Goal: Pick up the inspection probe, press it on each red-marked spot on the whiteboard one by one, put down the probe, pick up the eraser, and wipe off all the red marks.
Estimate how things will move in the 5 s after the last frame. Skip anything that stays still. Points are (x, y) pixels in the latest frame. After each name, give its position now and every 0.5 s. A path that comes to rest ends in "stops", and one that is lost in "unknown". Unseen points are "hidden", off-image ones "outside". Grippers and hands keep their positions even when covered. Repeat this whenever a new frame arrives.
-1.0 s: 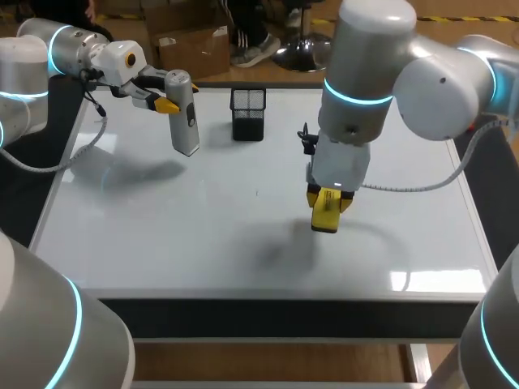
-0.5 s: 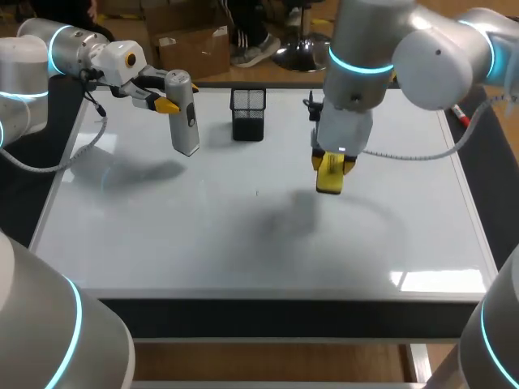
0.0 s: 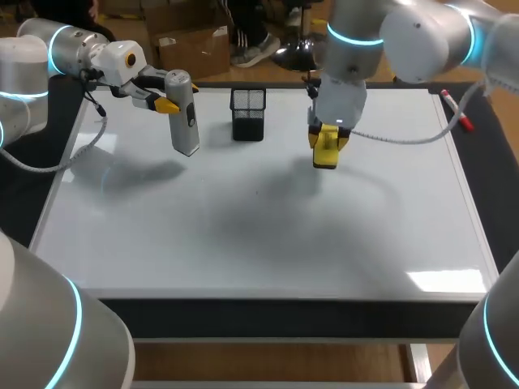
yellow whiteboard eraser: (327, 146) (319, 130) (311, 126) (307, 129) stops
silver inspection probe: (182, 113) (182, 113) (182, 113) (182, 113) (182, 113) (182, 113) (182, 113) (187, 105) (197, 87) (207, 68) (220, 57)
robot's left gripper: (184, 96) (184, 96) (185, 96) (185, 96) (184, 96) (184, 96) (184, 96) (184, 96) (181, 75) (195, 49) (227, 35)
robot's right gripper: (327, 145) (319, 130) (311, 125) (311, 129) (332, 124) (362, 110) (380, 96) stops

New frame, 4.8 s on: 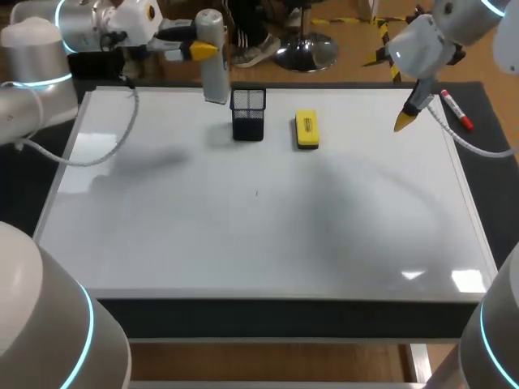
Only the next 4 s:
silver inspection probe: (213, 57) (231, 58) (243, 59) (246, 62) (246, 69) (246, 76) (247, 85) (247, 93) (247, 96)
robot's left gripper: (215, 37) (237, 36) (246, 37) (249, 39) (248, 45) (249, 54) (250, 63) (249, 70) (247, 70)

